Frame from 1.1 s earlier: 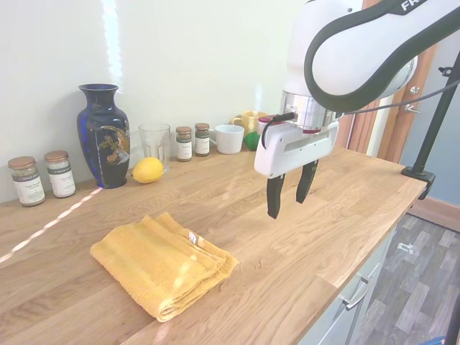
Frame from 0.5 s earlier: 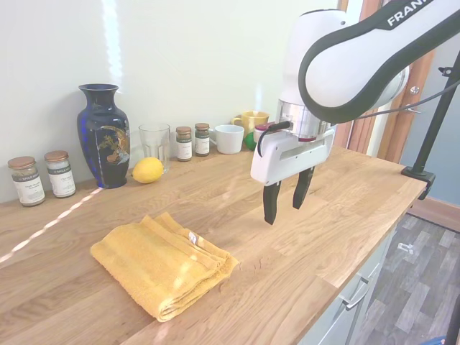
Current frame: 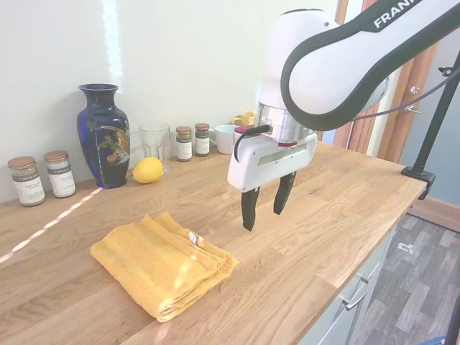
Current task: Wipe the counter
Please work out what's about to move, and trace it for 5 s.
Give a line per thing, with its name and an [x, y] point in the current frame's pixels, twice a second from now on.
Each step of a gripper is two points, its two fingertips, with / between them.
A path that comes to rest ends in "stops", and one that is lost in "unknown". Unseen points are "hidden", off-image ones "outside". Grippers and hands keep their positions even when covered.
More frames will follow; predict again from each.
yellow folded towel: [164, 263] [164, 263] [160, 261] [160, 259] [167, 253] [174, 249] [192, 240] [236, 215] [284, 192] [315, 184] [287, 196]
robot gripper: [249, 230]/[277, 213] [174, 249]/[213, 229] [141, 262]/[182, 238] [144, 259]/[181, 236] [153, 252]/[178, 234] [163, 247]/[179, 233] [181, 238]/[197, 225] [225, 215]/[239, 204] [274, 193]/[285, 184] [305, 185]/[316, 176] [276, 196]/[288, 186]

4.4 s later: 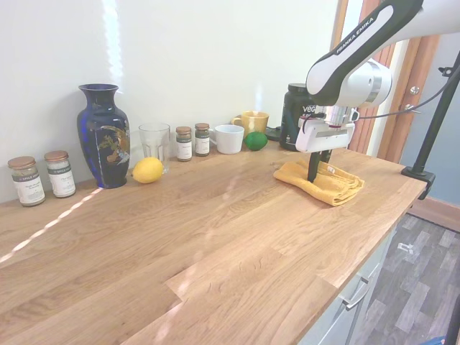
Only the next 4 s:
yellow folded towel: [321, 181] [293, 193] [265, 206] [236, 218] [195, 238] [153, 259] [159, 259] [165, 259] [170, 259]
robot gripper: [310, 183]/[321, 174] [282, 194]/[293, 184] [253, 205]/[266, 195] [225, 216]/[238, 205] [183, 237]/[198, 223] [142, 257]/[159, 241] [148, 256]/[168, 236] [153, 254]/[177, 232] [158, 253]/[185, 229]

